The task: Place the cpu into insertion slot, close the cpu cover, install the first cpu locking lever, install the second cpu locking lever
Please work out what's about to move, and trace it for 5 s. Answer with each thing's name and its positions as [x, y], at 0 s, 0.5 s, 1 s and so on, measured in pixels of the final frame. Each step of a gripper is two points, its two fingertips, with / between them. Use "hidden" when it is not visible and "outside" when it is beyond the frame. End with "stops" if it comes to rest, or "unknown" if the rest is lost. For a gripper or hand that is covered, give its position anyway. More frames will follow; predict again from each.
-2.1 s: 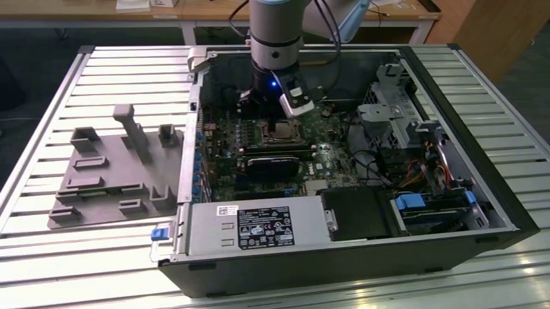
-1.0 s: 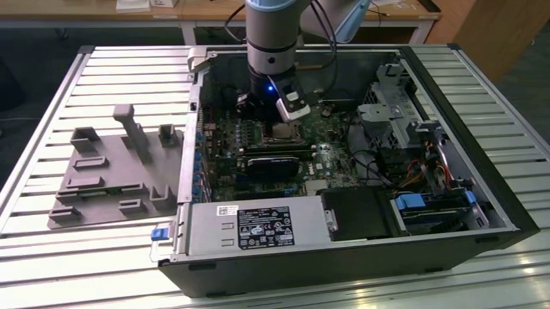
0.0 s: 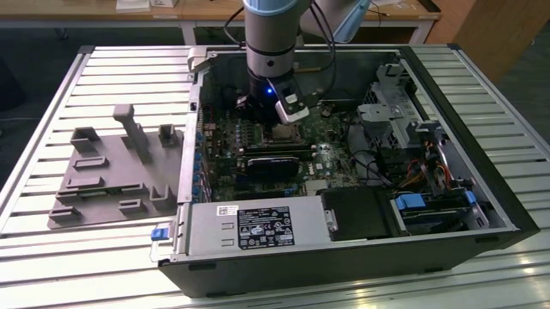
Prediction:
gripper: [269, 136]/[268, 136] [269, 137]/[268, 137] [269, 136]/[268, 136] [269, 135]/[269, 135] [269, 133]/[269, 133] [269, 132]/[269, 132] [273, 132]/[273, 132] [277, 132]/[277, 132] [281, 131]/[281, 131] stops

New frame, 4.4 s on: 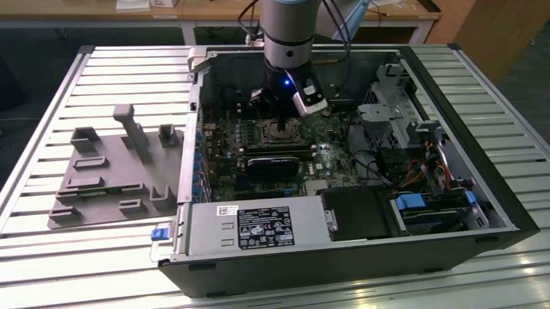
gripper: [281, 131]/[281, 131] [282, 129]/[281, 129] [282, 126]/[282, 126] [283, 123]/[283, 123] [284, 122]/[283, 122] [284, 121]/[284, 121] [284, 121]/[284, 121] [283, 122]/[282, 122] [278, 122]/[277, 122] [271, 122]/[271, 122] [265, 122]/[265, 122]

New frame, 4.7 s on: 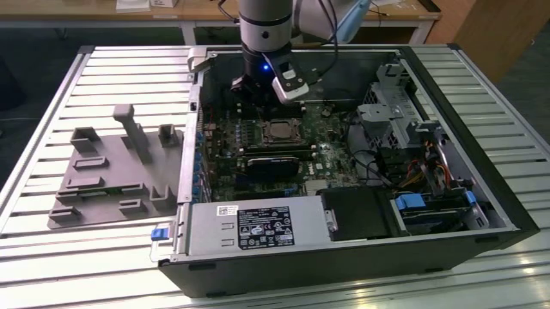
gripper: [269, 122]/[268, 122] [262, 123]/[262, 123] [257, 123]/[256, 123] [254, 123]/[253, 123] [253, 122]/[253, 122] [253, 120]/[253, 120] [253, 117]/[252, 117] [252, 114]/[252, 114] [251, 113]/[251, 113] [250, 111]/[250, 111] [249, 109]/[249, 109]

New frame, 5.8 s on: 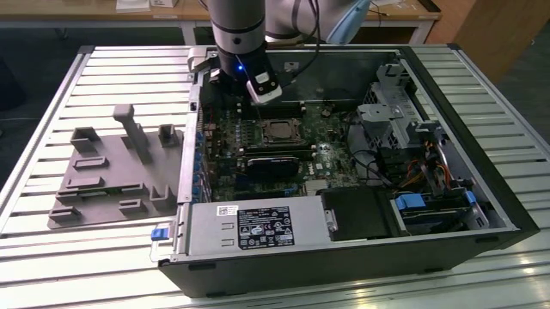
metal cpu locking lever: [259, 112] [259, 112] [259, 111] [261, 111] [269, 112] [276, 113] stops
gripper: [249, 109]/[249, 109] [249, 108]/[249, 108] [252, 108]/[251, 108] [256, 108]/[256, 108] [261, 108]/[261, 108] [266, 108]/[266, 108] [269, 108]/[268, 108] [269, 108]/[269, 108] [270, 108]/[269, 108] [274, 108]/[274, 108] [278, 109]/[278, 109]

